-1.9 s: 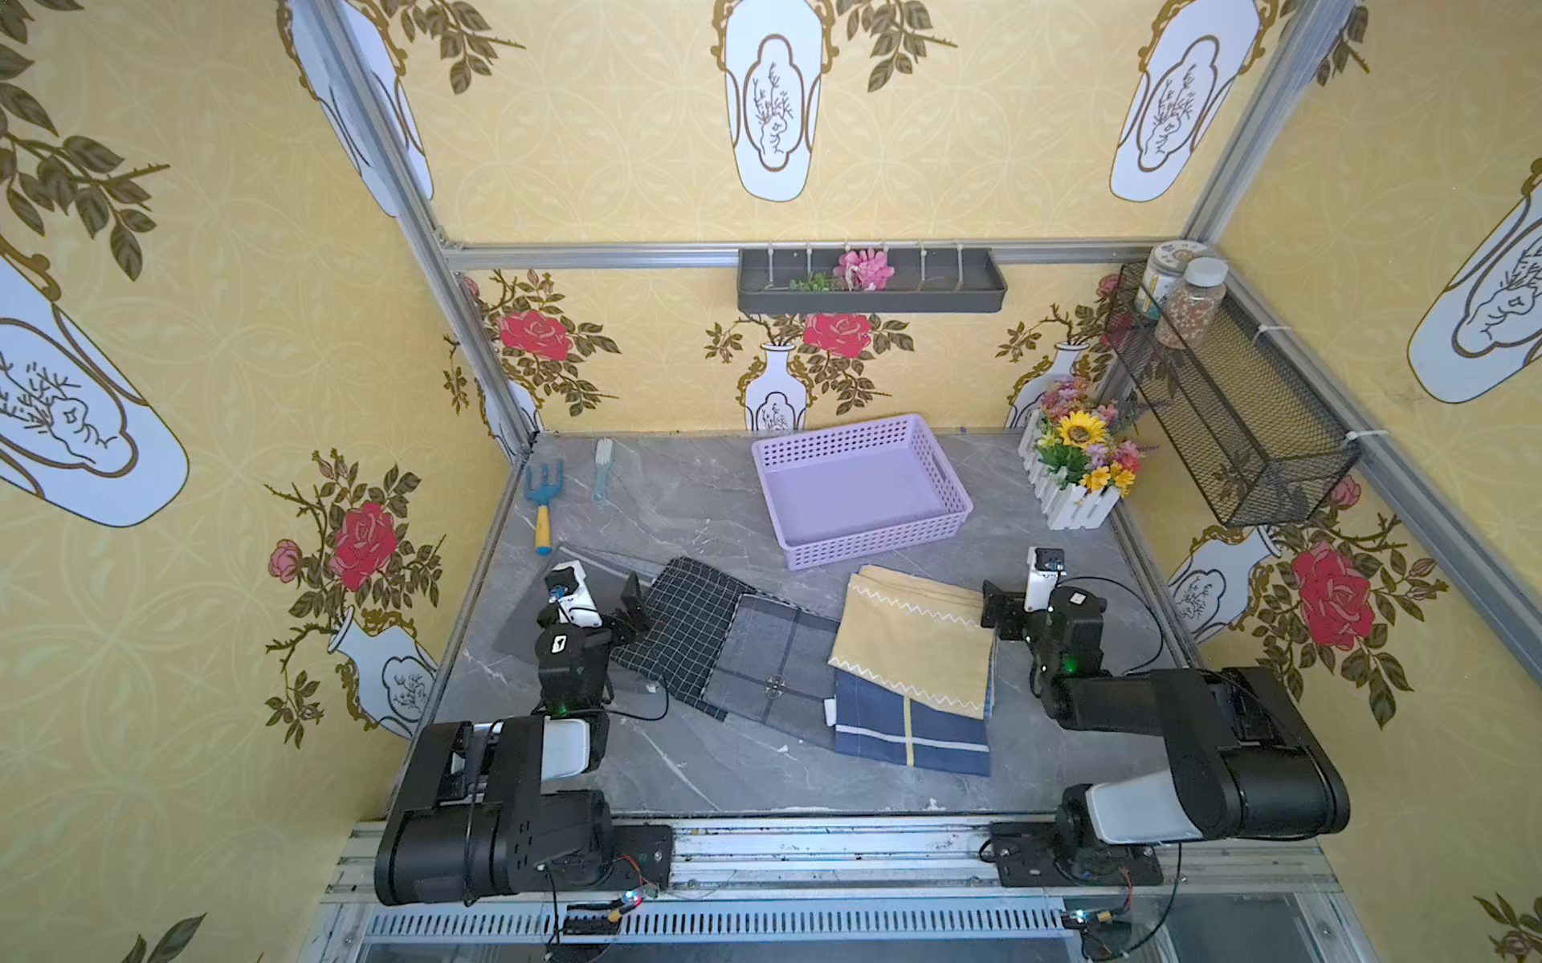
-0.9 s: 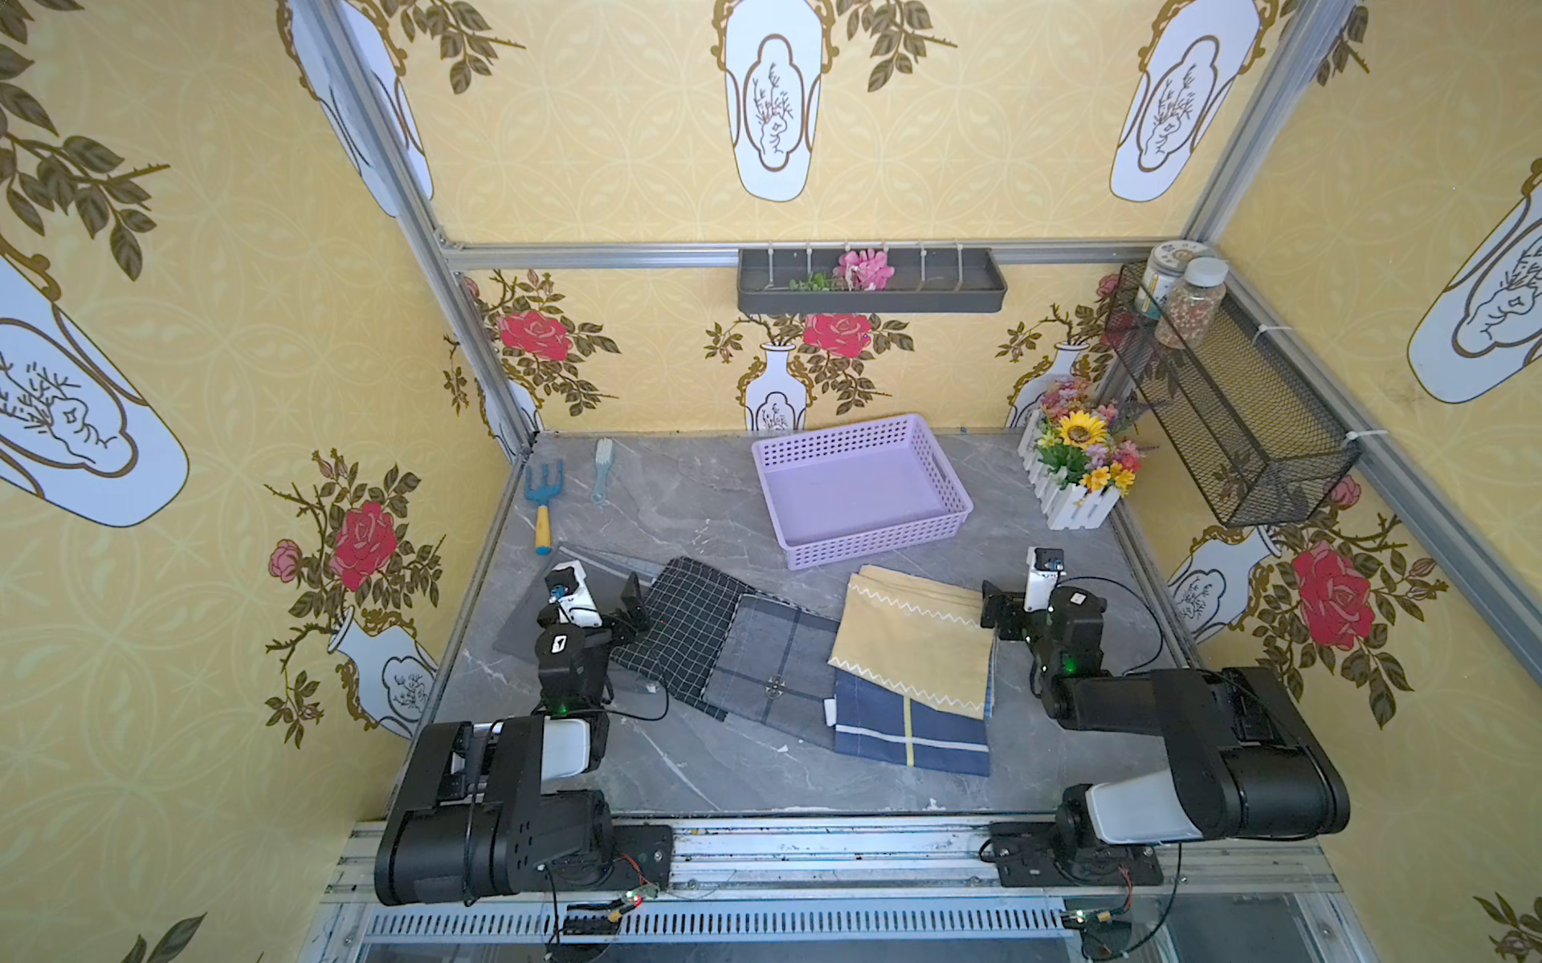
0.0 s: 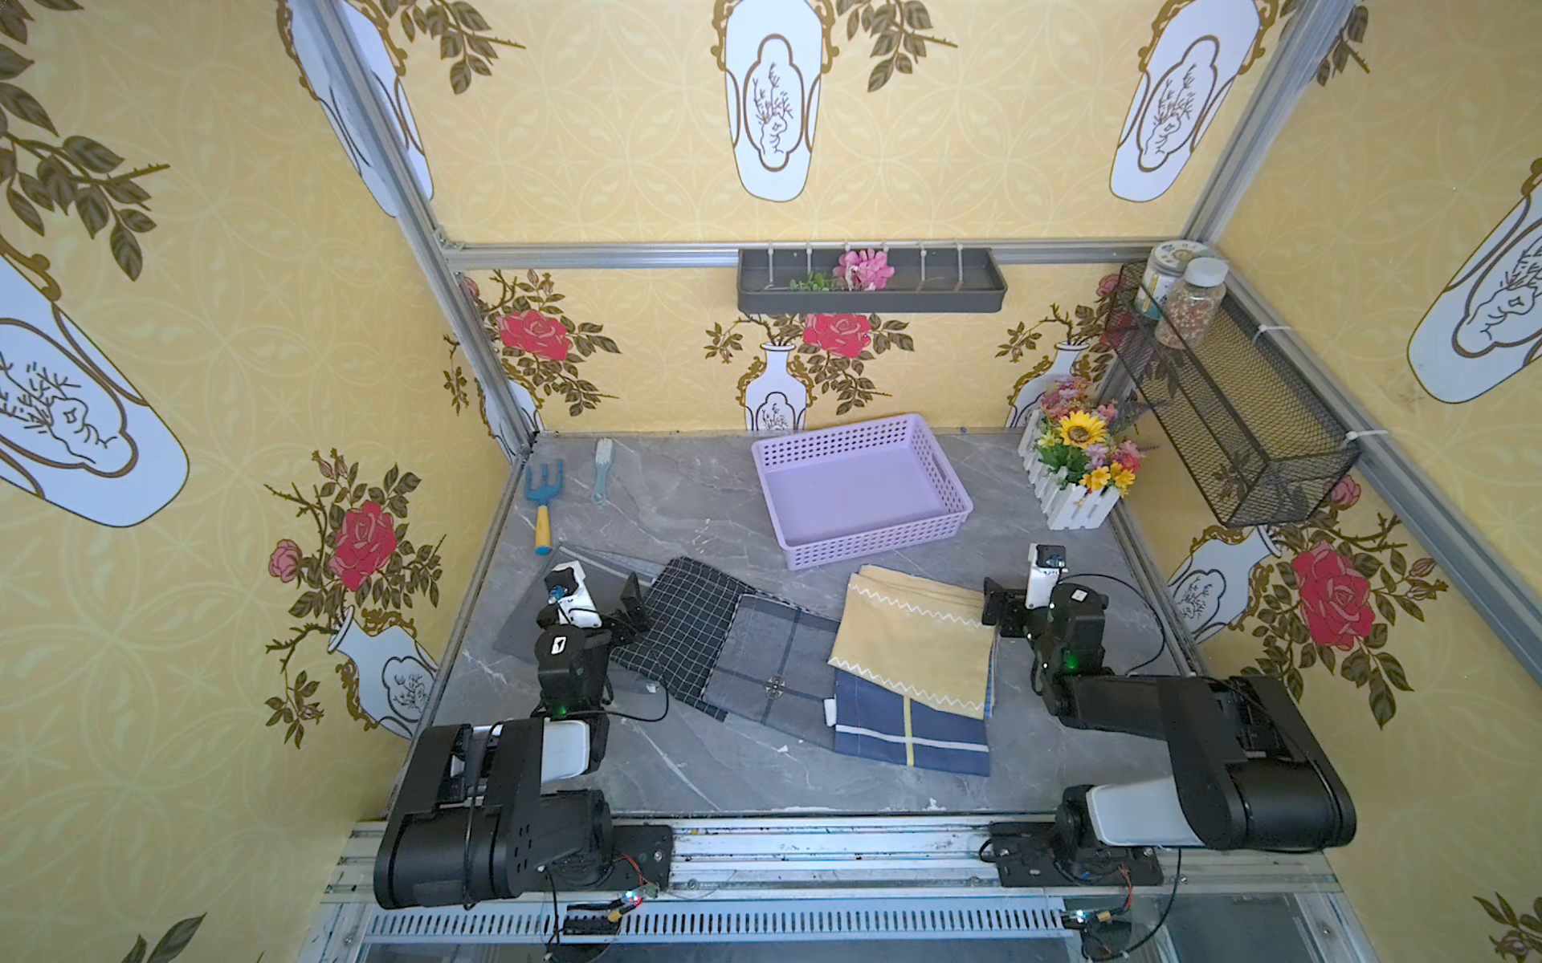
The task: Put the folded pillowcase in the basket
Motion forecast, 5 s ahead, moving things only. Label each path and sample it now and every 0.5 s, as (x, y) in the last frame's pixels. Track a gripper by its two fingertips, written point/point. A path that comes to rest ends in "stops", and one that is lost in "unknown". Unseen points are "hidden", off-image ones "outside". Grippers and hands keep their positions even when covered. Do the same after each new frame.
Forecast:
robot's left gripper: (574, 587)/(633, 576) (538, 557)/(598, 535) (597, 564)/(641, 540) (730, 564)/(774, 555) (759, 576)/(803, 576) (761, 577)/(805, 579) (776, 575)/(820, 580) (818, 588)/(860, 589) (838, 592)/(879, 589) (845, 607)/(876, 605) (857, 610)/(871, 609)
robot's right gripper: (987, 581)/(1044, 583) (1039, 526)/(1100, 549) (990, 586)/(1040, 614) (971, 623)/(1023, 652) (964, 645)/(1013, 672) (961, 656)/(994, 673) (973, 661)/(984, 667) stops

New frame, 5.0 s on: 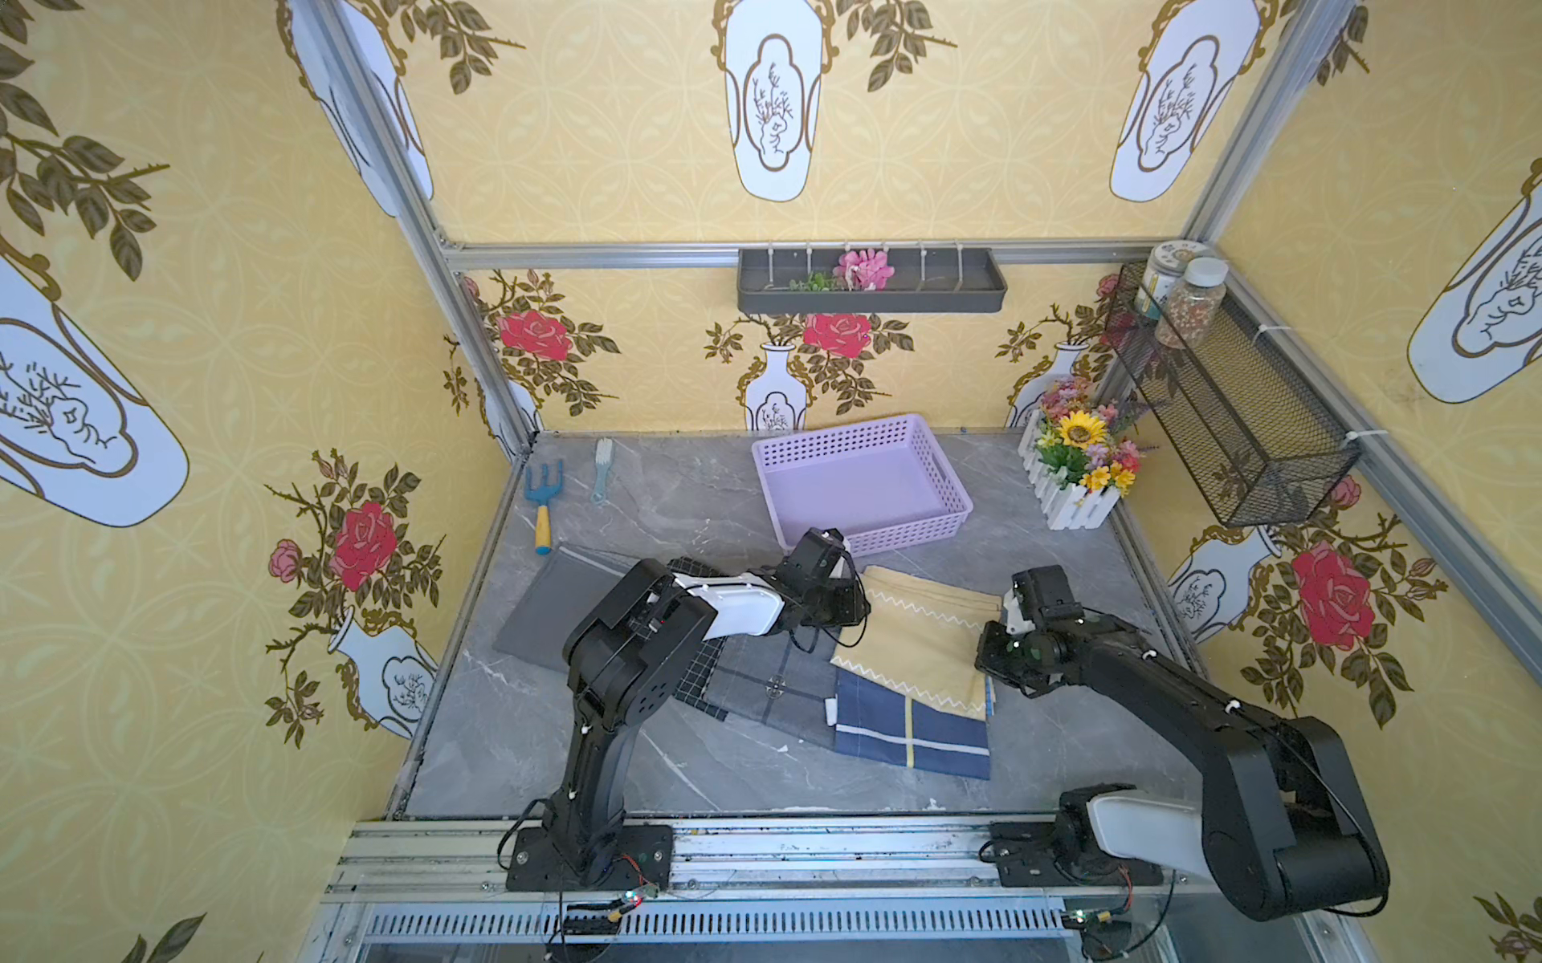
beige folded pillowcase: (918, 640) (918, 636) (921, 629) (917, 627) (898, 635) (897, 634) (896, 633) (896, 622) (890, 575) (869, 505) (856, 469)
robot's left gripper: (857, 610)/(871, 609) (861, 604)/(863, 603) (865, 585)/(867, 585) (856, 593)/(859, 593) (847, 597)/(849, 597) (846, 597)/(849, 597) (844, 598)/(846, 598) (839, 592)/(841, 592) (825, 550)/(828, 549) (808, 492)/(810, 492) (799, 467)/(801, 467)
robot's right gripper: (978, 662)/(983, 665) (979, 656)/(984, 658) (987, 645)/(992, 648) (977, 652)/(982, 654) (957, 653)/(992, 668) (953, 632)/(982, 645) (957, 631)/(958, 632) (964, 613)/(968, 615) (959, 560)/(963, 561) (928, 482)/(932, 483) (909, 438)/(913, 438)

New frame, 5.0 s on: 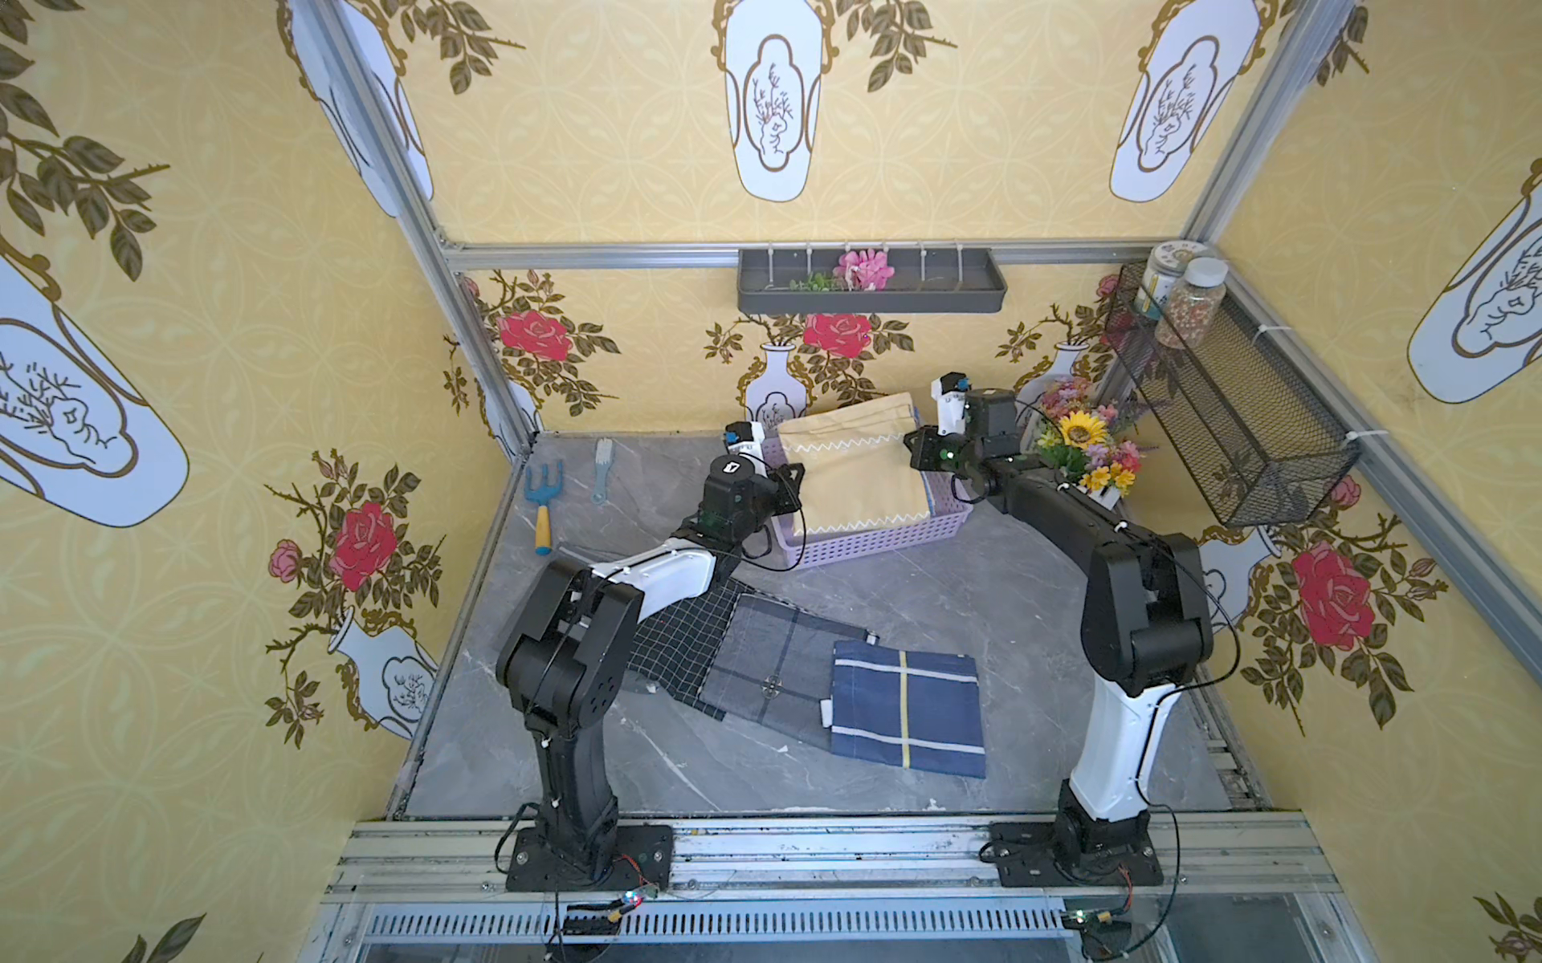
beige folded pillowcase: (855, 467) (855, 472) (857, 477) (853, 501) (848, 501) (846, 501) (834, 501) (823, 501) stops
robot's left gripper: (799, 467)/(801, 466) (800, 471)/(802, 470) (804, 482)/(806, 482) (789, 475)/(819, 465) (766, 489)/(806, 475) (739, 531)/(783, 517) (728, 565)/(771, 550) (786, 615)/(832, 613) (809, 671)/(856, 672) (827, 684)/(863, 684) (842, 689)/(861, 688)
robot's right gripper: (908, 436)/(912, 437) (907, 440)/(910, 440) (908, 452)/(912, 452) (906, 443)/(931, 446) (921, 457)/(958, 465) (921, 482)/(959, 489) (896, 509)/(933, 513) (924, 548)/(968, 557) (942, 621)/(989, 637) (944, 653)/(991, 670) (946, 658)/(994, 675)

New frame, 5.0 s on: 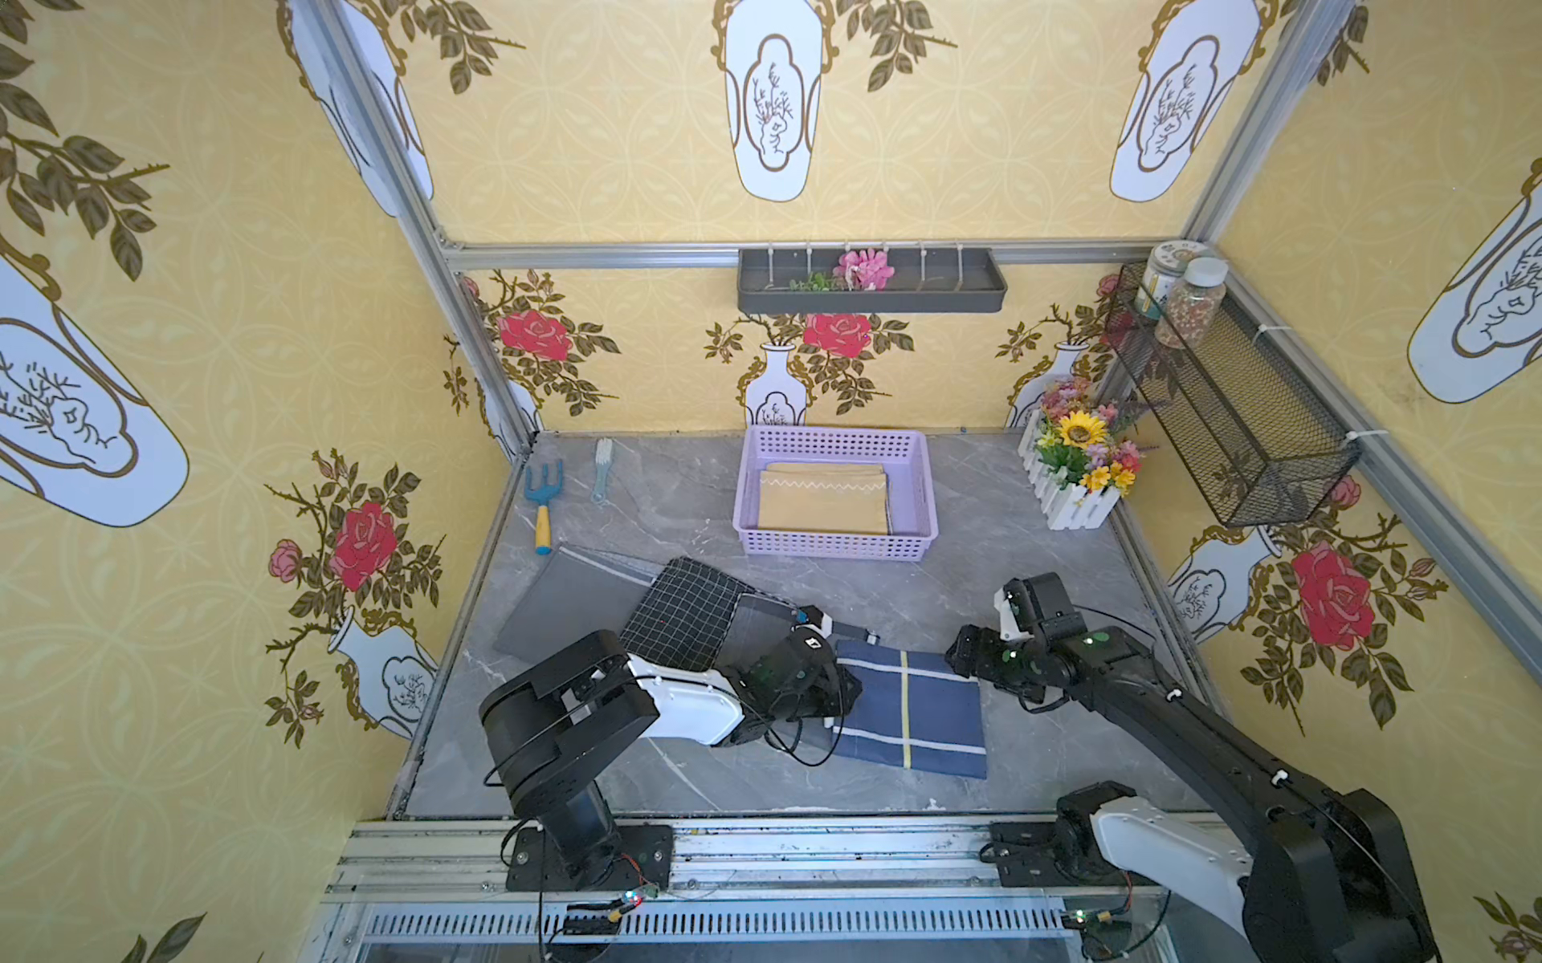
navy striped pillowcase: (906, 708) (904, 708) (899, 705) (899, 703) (896, 701) (895, 694) (890, 665) (872, 606) (853, 550) (838, 500) (827, 480)
robot's left gripper: (842, 689)/(861, 688) (848, 690)/(851, 690) (840, 690)/(843, 690) (839, 689)/(842, 689) (837, 687)/(840, 687) (835, 685)/(837, 685) (834, 646)/(837, 646) (813, 589)/(816, 589) (795, 537)/(798, 537) (781, 480)/(783, 480) (774, 464)/(776, 464)
robot's right gripper: (946, 658)/(994, 675) (935, 676)/(989, 692) (929, 688)/(980, 700) (934, 685)/(962, 692) (942, 686)/(950, 688) (945, 689)/(948, 690) (946, 650)/(949, 650) (930, 590)/(933, 591) (911, 532)/(914, 533) (891, 477)/(894, 477) (877, 462)/(880, 462)

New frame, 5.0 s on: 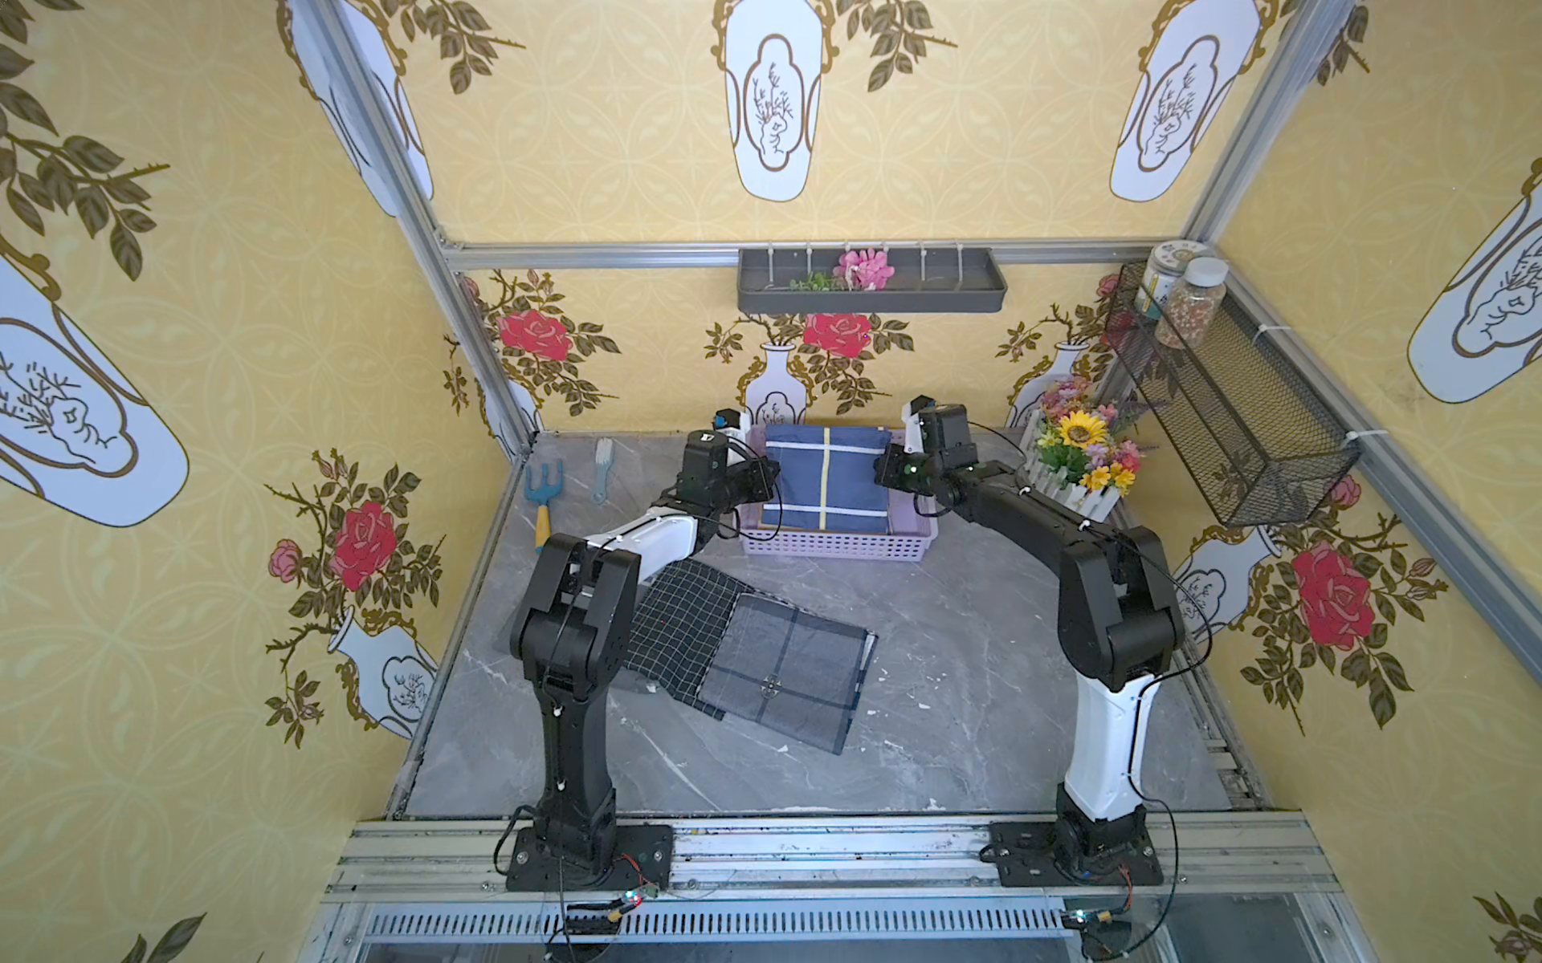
grey plaid pillowcase: (788, 672) (788, 672) (788, 672) (788, 672) (788, 672) (788, 672) (788, 672) (787, 670) (789, 669) (813, 665) (845, 670)
robot's left gripper: (774, 465)/(776, 465) (777, 480)/(779, 479) (767, 481)/(791, 476) (746, 468)/(788, 459) (734, 557)/(775, 548) (718, 623)/(759, 615) (711, 634)/(753, 624) (710, 638)/(753, 627) (710, 638)/(752, 627) (712, 635)/(756, 625) (750, 638)/(793, 632)
robot's right gripper: (877, 462)/(879, 463) (877, 477)/(880, 478) (874, 474)/(891, 480) (881, 472)/(907, 480) (867, 561)/(897, 565) (862, 636)/(894, 639) (851, 652)/(883, 656) (838, 645)/(864, 649) (850, 647)/(853, 648) (886, 640)/(889, 640) (916, 643)/(919, 643)

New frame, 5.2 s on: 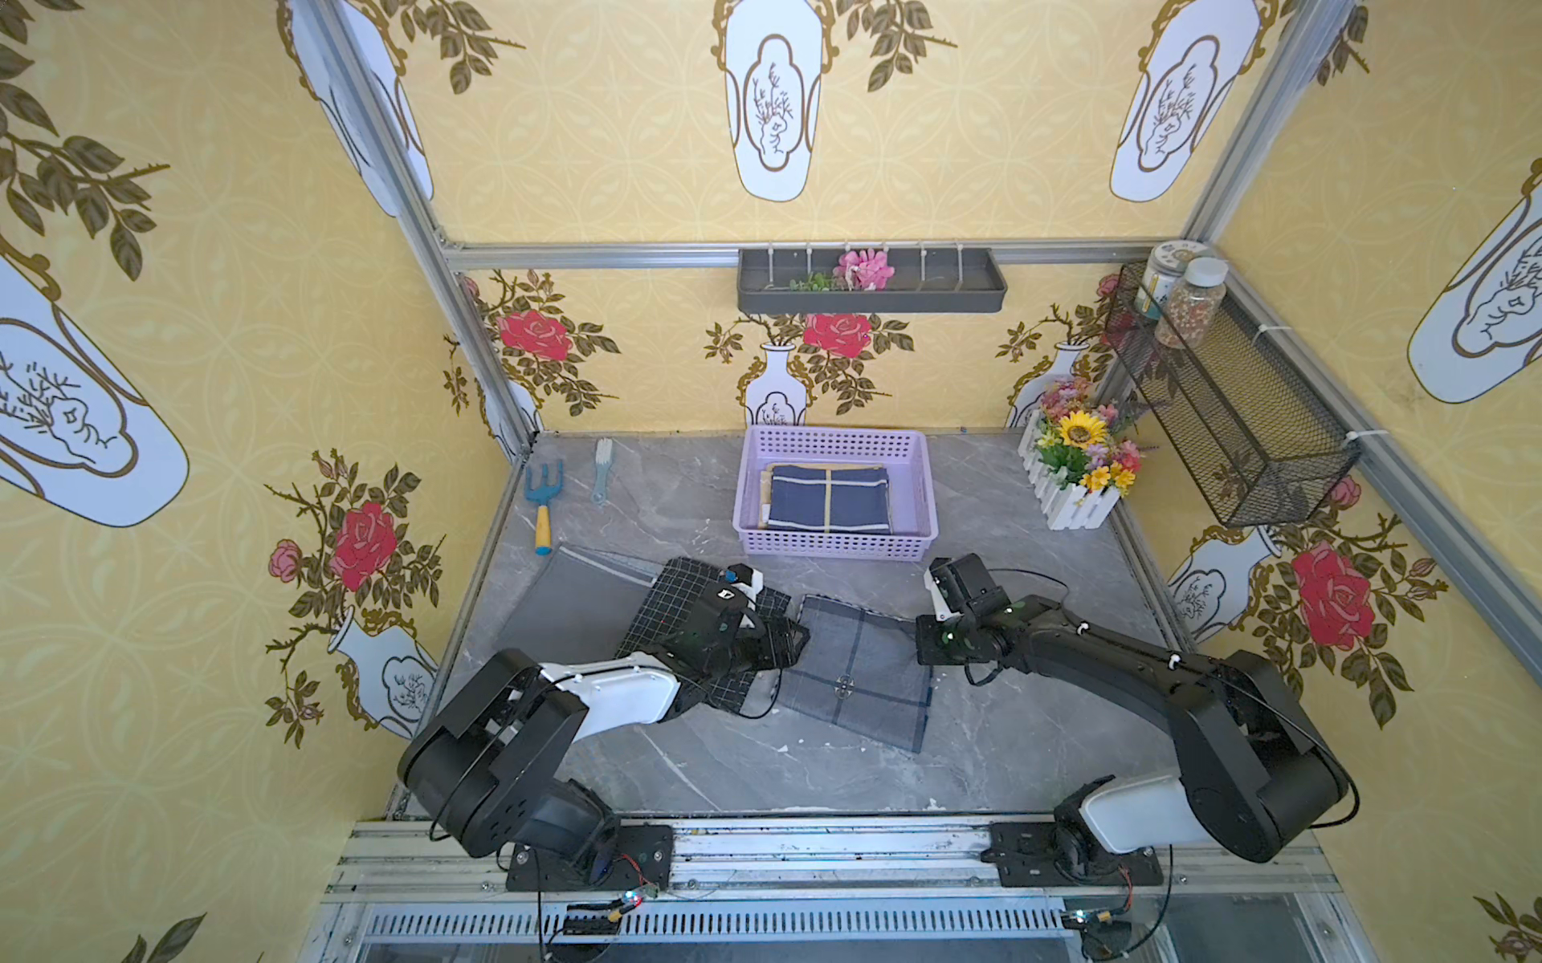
grey plaid pillowcase: (860, 672) (863, 673) (866, 674) (867, 670) (867, 661) (863, 627) (853, 579) (839, 532) (833, 500) (832, 479) (831, 479)
robot's left gripper: (771, 639)/(809, 635) (792, 640)/(822, 638) (808, 646)/(821, 646) (812, 651)/(815, 651) (808, 640)/(810, 640) (801, 598)/(804, 598) (787, 556)/(789, 556) (774, 516)/(777, 516) (776, 470)/(778, 469) stops
robot's right gripper: (921, 644)/(924, 644) (924, 645)/(927, 645) (926, 647)/(929, 647) (926, 647)/(929, 647) (926, 638)/(929, 638) (928, 593)/(931, 593) (918, 545)/(921, 545) (899, 495)/(902, 495) (899, 449)/(901, 450) (889, 437)/(892, 437) (885, 445)/(888, 445)

